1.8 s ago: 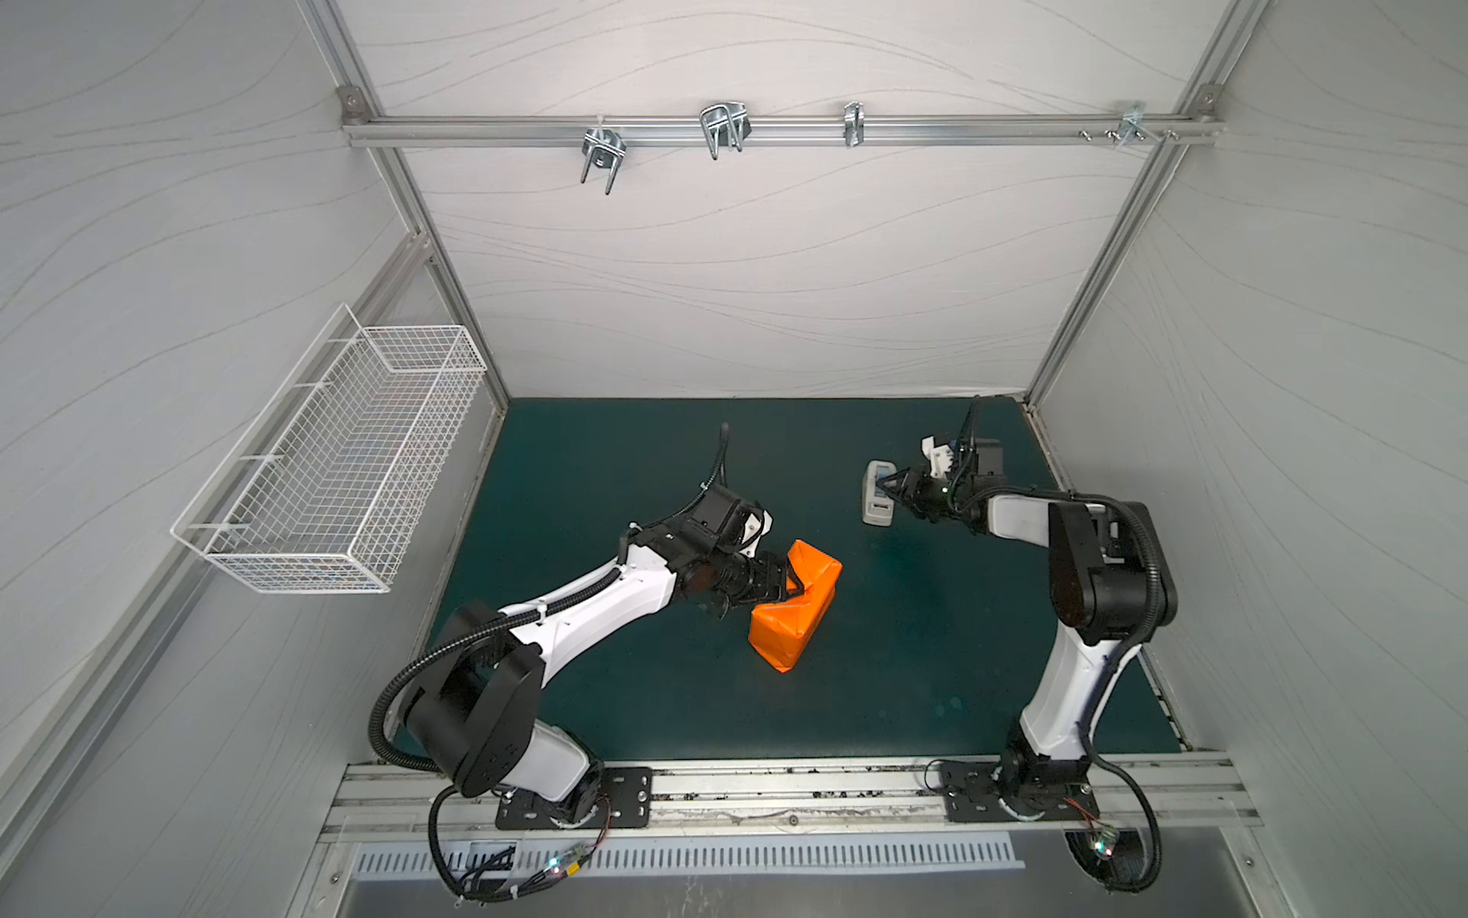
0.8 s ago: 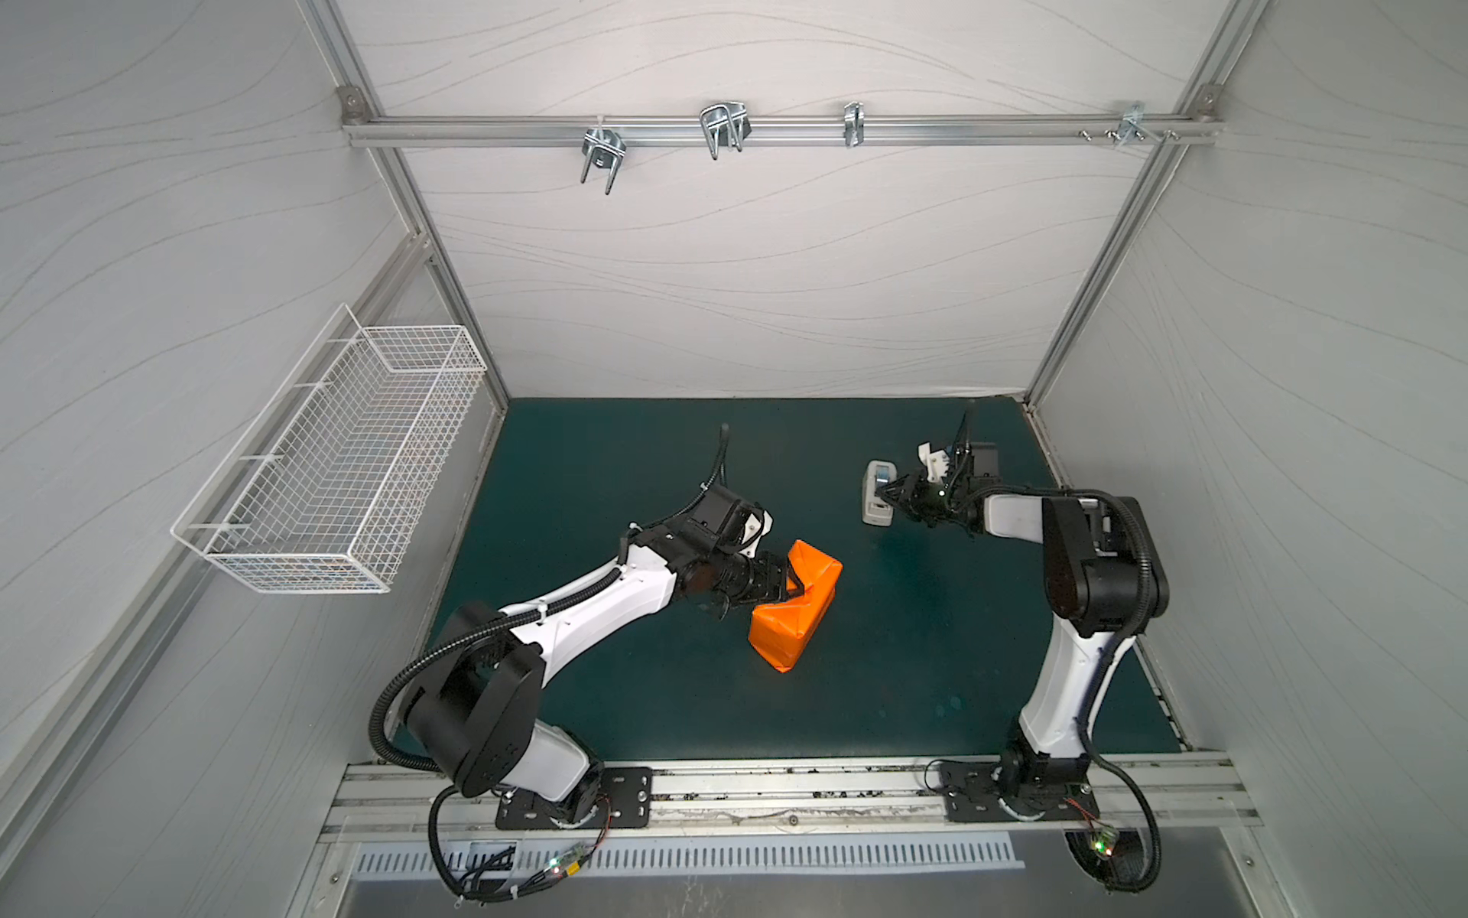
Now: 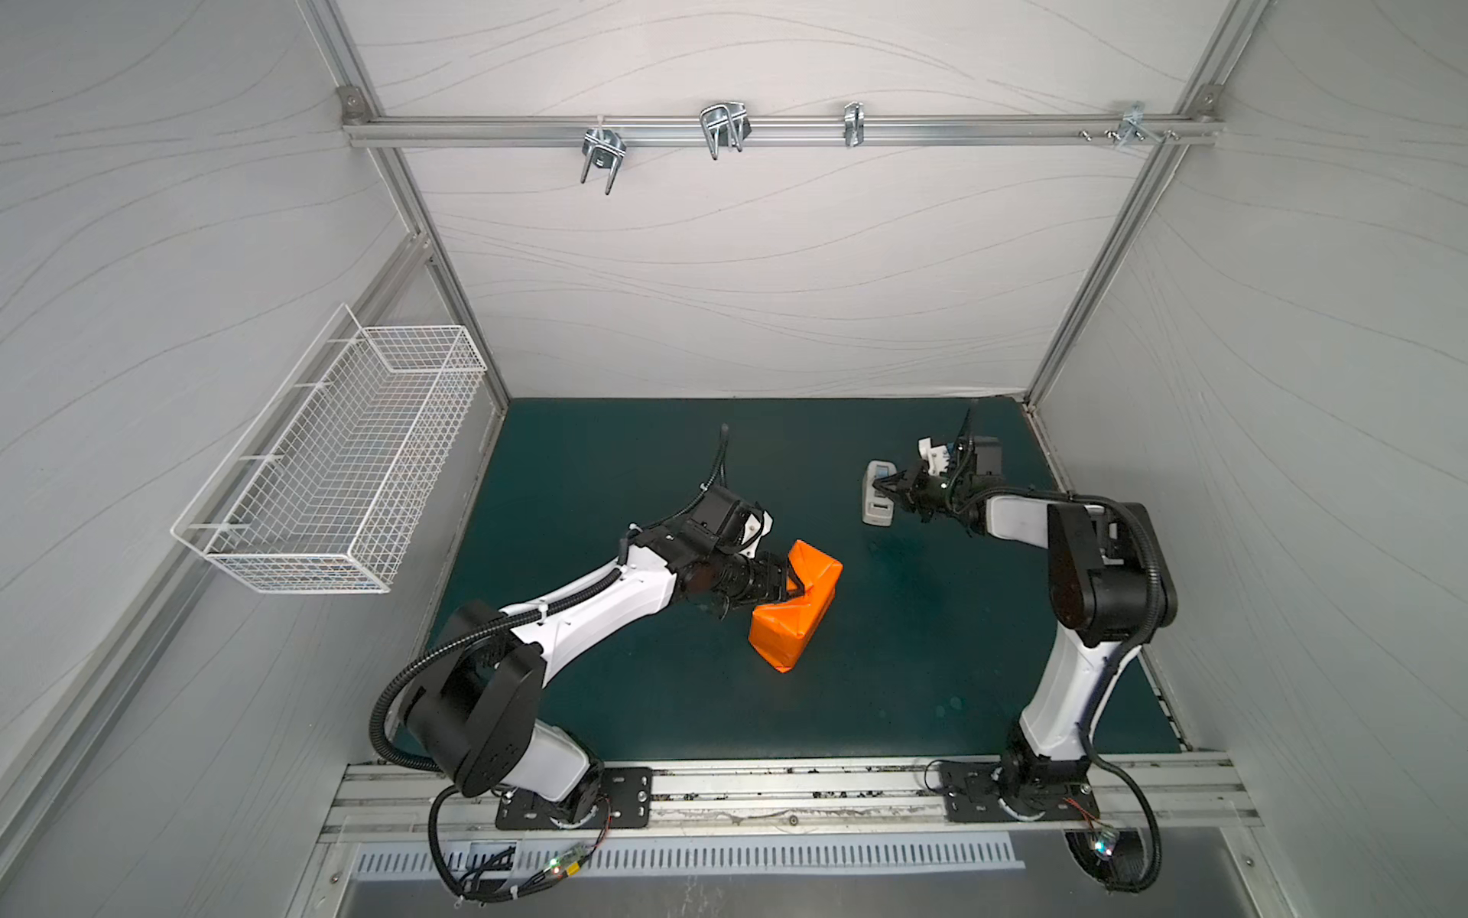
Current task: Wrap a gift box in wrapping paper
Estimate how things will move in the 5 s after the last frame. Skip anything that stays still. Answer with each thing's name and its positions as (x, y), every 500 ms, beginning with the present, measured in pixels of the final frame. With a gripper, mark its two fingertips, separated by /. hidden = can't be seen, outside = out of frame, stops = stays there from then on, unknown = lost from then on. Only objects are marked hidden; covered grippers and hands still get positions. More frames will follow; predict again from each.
right gripper: (872, 480)/(874, 487) (872, 500)/(872, 505) (876, 539)/(876, 546) (896, 552)/(896, 559) (895, 540)/(896, 547) (881, 510)/(882, 517) (870, 488)/(872, 495) (873, 493)/(875, 500) (873, 499)/(876, 505) stops

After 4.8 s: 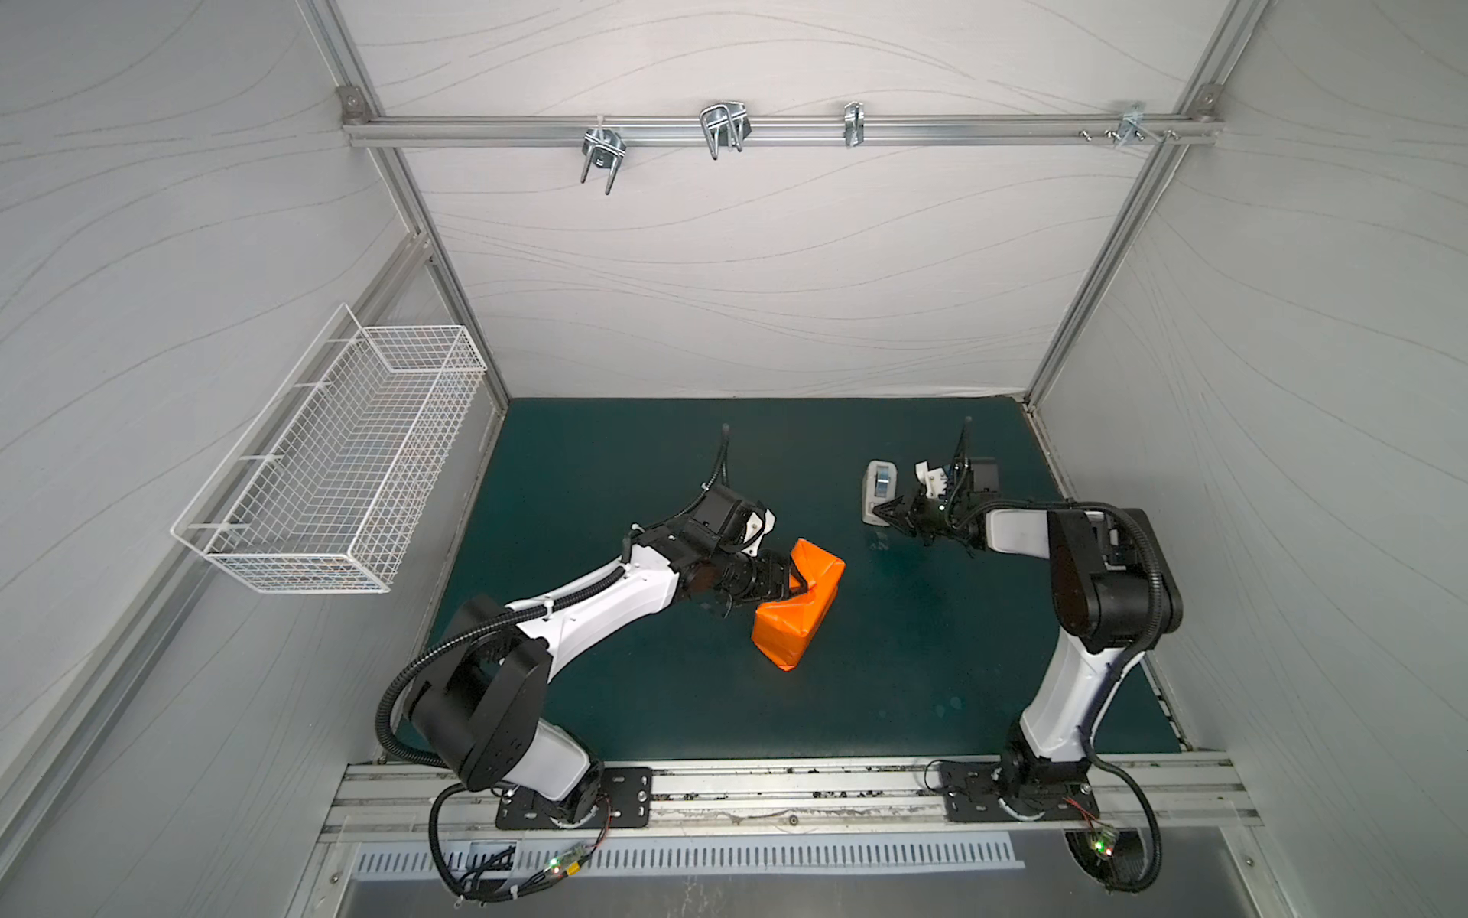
strip of clear tape: (876, 512) (879, 519) (883, 527) (889, 527) (863, 567) (840, 592) (829, 595) stops
right gripper: (872, 507)/(874, 512) (877, 511)/(878, 516) (881, 515)/(882, 520) (885, 511)/(887, 515) (849, 543)/(851, 548) (822, 569)/(825, 573) (809, 572)/(813, 577) (802, 571)/(808, 576) (799, 566)/(808, 574) (796, 560)/(805, 570) (803, 551)/(811, 562)

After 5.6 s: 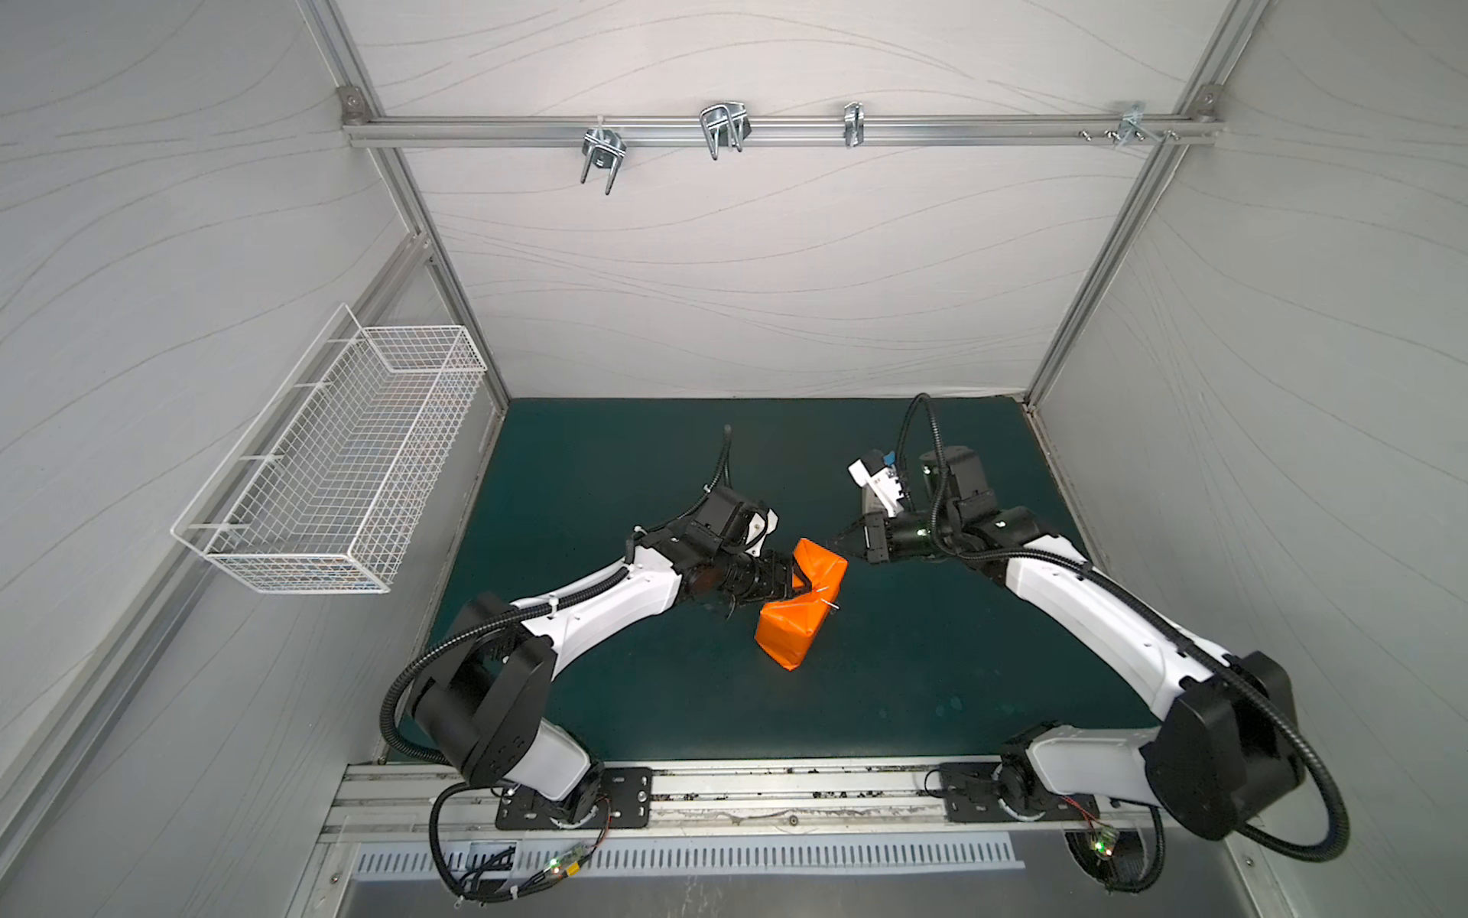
orange wrapped gift box: (798, 604) (798, 604) (798, 604) (798, 604) (798, 604) (798, 604) (798, 604) (781, 595) (752, 580) (723, 565) (723, 565)
strip of clear tape: (823, 599) (823, 599) (823, 599) (821, 599) (821, 597) (821, 598) (821, 599) (806, 595) (782, 589) (757, 583) (757, 583)
left gripper: (812, 590)/(784, 597) (812, 590)/(784, 597) (812, 590)/(784, 597) (812, 590)/(784, 597) (812, 590)/(784, 597) (812, 590)/(784, 597) (812, 590)/(784, 597) (784, 574)/(761, 586) (737, 547)/(722, 567) (690, 521)/(684, 549) (681, 461)/(679, 491)
right gripper: (830, 537)/(835, 549) (807, 576)/(812, 583) (819, 574)/(823, 581) (826, 599)/(830, 606) (823, 590)/(828, 597) (828, 597)/(832, 604) (833, 605)/(836, 612) (823, 585)/(826, 593) (802, 547)/(808, 557) (782, 509)/(789, 521) (936, 454)/(931, 487)

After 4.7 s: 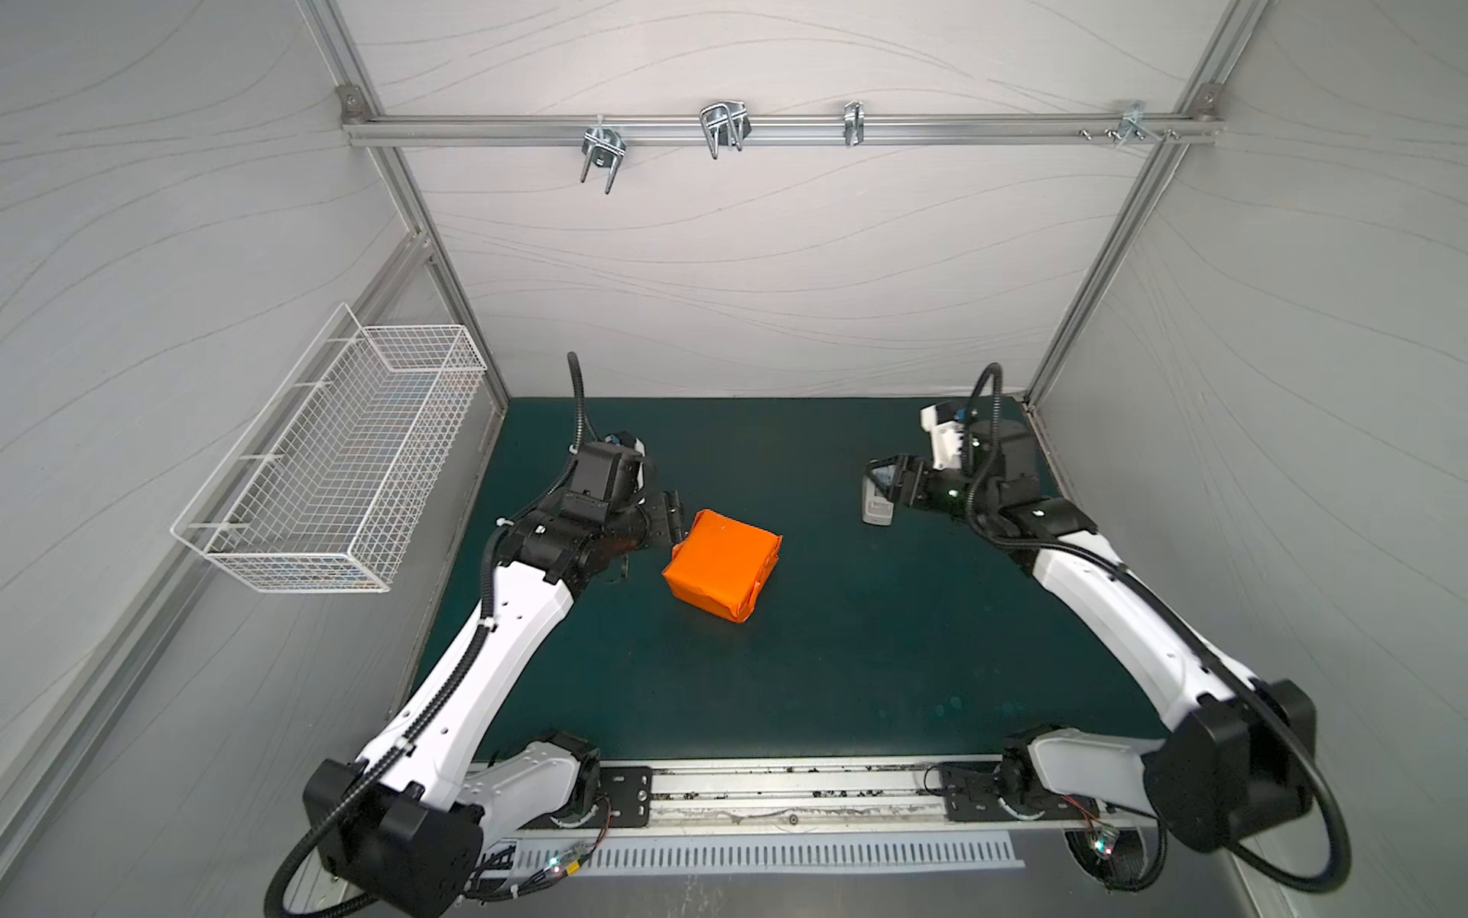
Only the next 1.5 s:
left gripper: (684, 505)/(681, 542) (657, 495)/(655, 523) (624, 543)/(623, 567) (632, 534)/(631, 557)
right gripper: (867, 466)/(876, 493) (935, 491)/(931, 519) (931, 542)/(929, 562) (926, 532)/(923, 551)

